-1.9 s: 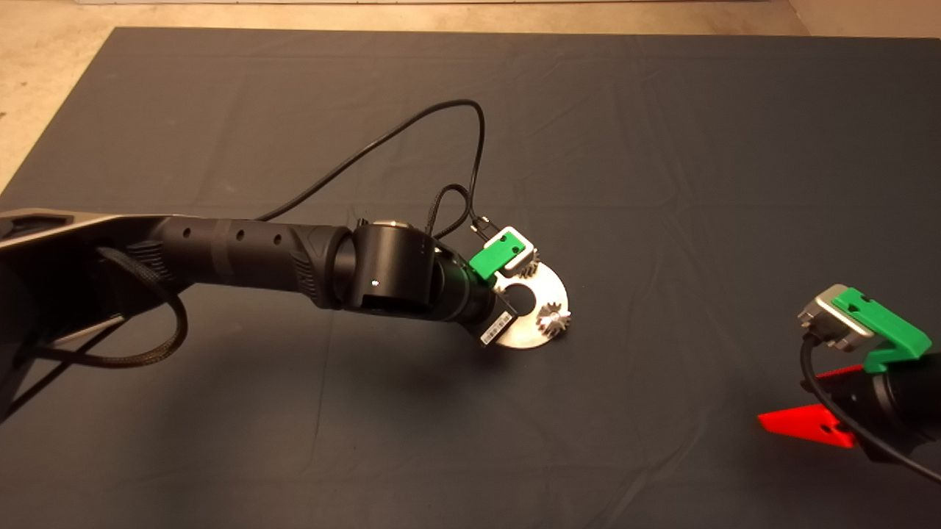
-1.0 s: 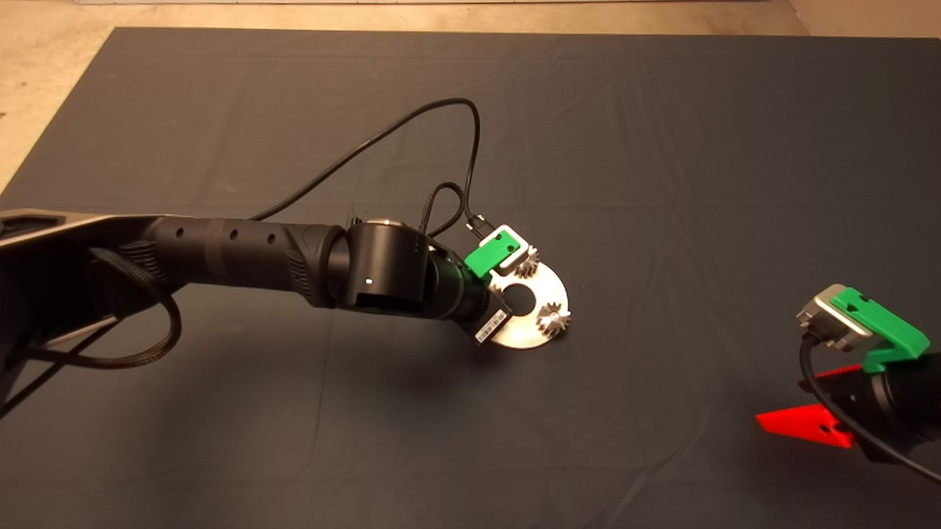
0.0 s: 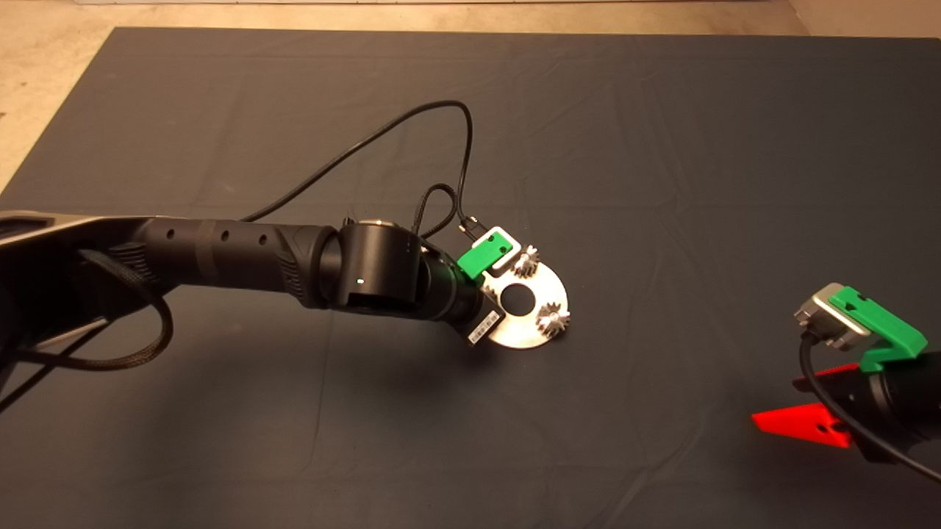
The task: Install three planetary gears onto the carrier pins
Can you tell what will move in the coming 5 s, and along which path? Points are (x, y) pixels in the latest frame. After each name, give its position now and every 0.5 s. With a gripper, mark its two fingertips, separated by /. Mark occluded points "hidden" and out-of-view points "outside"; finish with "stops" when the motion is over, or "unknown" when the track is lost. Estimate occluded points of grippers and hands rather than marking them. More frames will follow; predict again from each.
robot's left gripper: (475, 299)/(488, 312) (478, 300)/(491, 312) (482, 300)/(496, 312) (482, 300)/(496, 312) (487, 307)/(501, 319) (489, 316)/(502, 328) (476, 304)/(489, 317) (499, 304)/(512, 318) (491, 301)/(503, 315) stops

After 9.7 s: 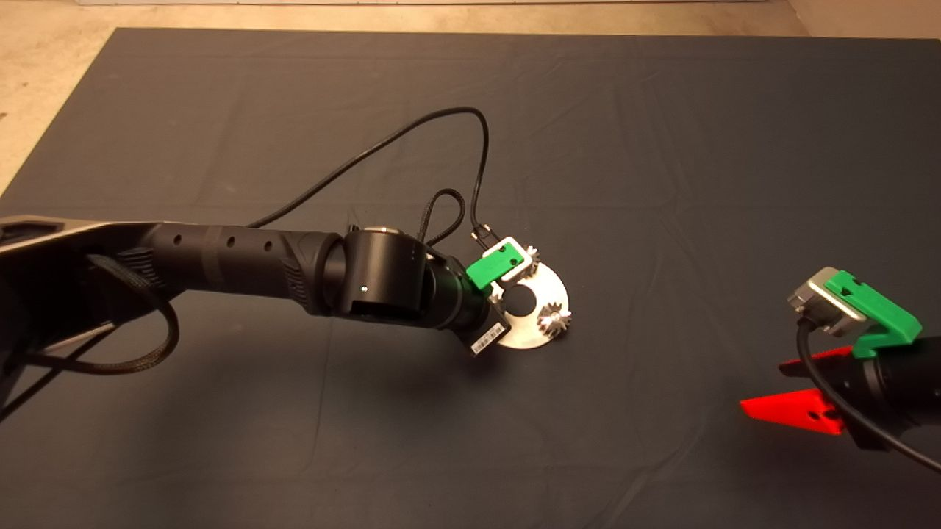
small steel gear: (488, 298) (488, 298) (488, 299) (488, 300) (477, 294) (454, 292) (454, 292) (454, 292) hidden hidden hidden
round metal carrier plate: (519, 303) (519, 303) (519, 303) (518, 302) (512, 301) (488, 301) stops
small steel gear: (553, 319) (553, 319) (553, 319) (553, 319) (545, 320) (510, 328) stops
robot's left gripper: (481, 308)/(493, 322) (481, 307)/(492, 321) (481, 304)/(492, 318) (481, 302)/(493, 316) (465, 296)/(476, 309) (446, 291)/(457, 304) (448, 292)/(459, 305) (447, 292)/(460, 306) (449, 290)/(467, 309) (448, 288)/(472, 312) (436, 272)/(465, 304)

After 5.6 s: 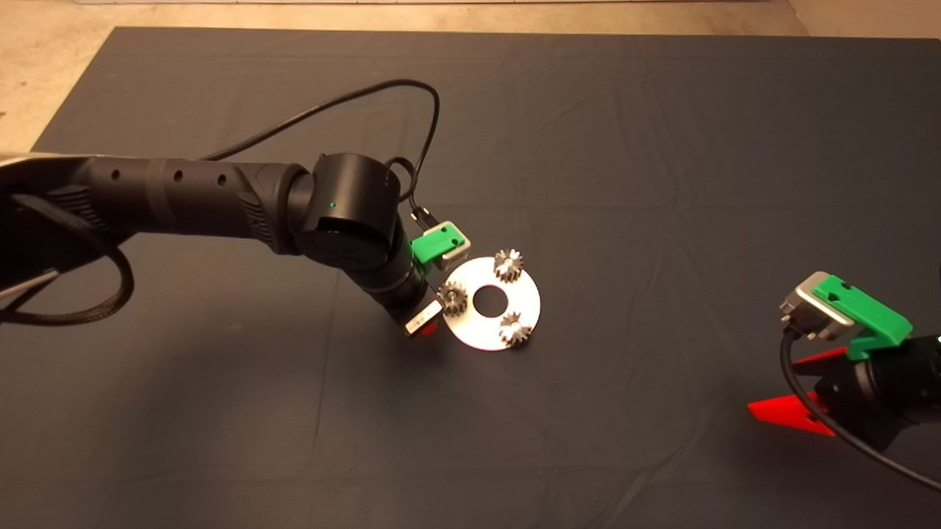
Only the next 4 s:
robot's left gripper: (399, 292)/(429, 326) (385, 351)/(424, 383) (336, 441)/(385, 477) (318, 463)/(371, 494) (354, 491)/(406, 521) (378, 483)/(431, 509) (395, 517)/outside stops
robot's right gripper: (755, 403)/(792, 369) (737, 428)/(772, 388) (669, 457)/(699, 410) (641, 484)/(676, 439) (623, 483)/(663, 450) (624, 473)/(665, 446) (633, 484)/(675, 459) stops

